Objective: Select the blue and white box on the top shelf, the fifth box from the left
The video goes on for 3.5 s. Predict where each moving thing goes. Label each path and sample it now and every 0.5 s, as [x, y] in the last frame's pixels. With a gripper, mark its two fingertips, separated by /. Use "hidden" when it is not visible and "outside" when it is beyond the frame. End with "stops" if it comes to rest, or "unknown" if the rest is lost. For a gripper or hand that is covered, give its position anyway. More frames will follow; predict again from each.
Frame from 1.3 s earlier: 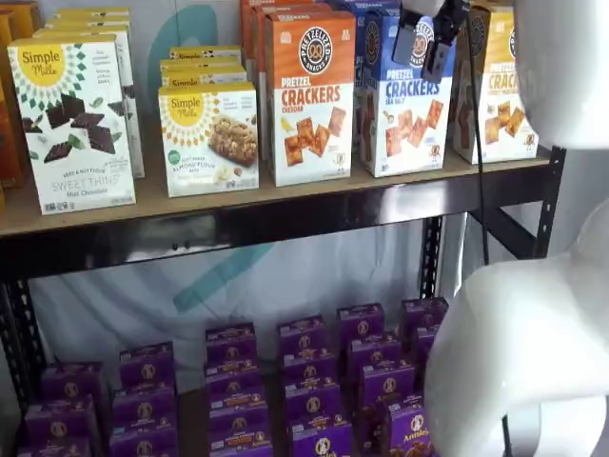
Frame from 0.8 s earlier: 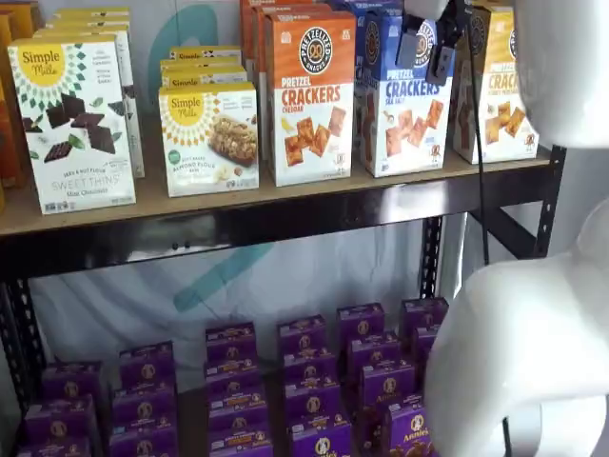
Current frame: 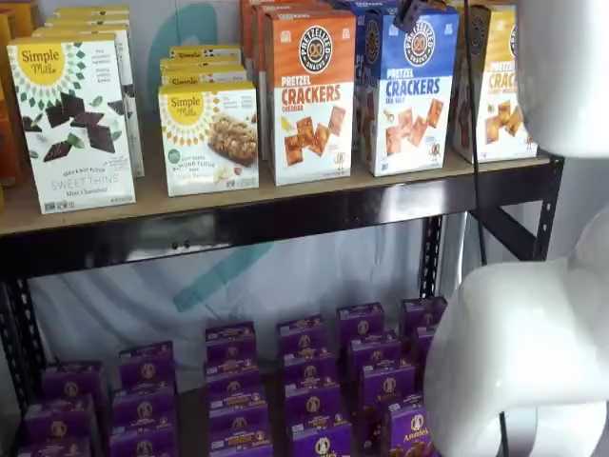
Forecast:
robot gripper: [394, 19]/[404, 30] [397, 24]/[407, 36] [401, 30]/[411, 44] [407, 37]/[418, 53] [409, 42]/[420, 58] stops

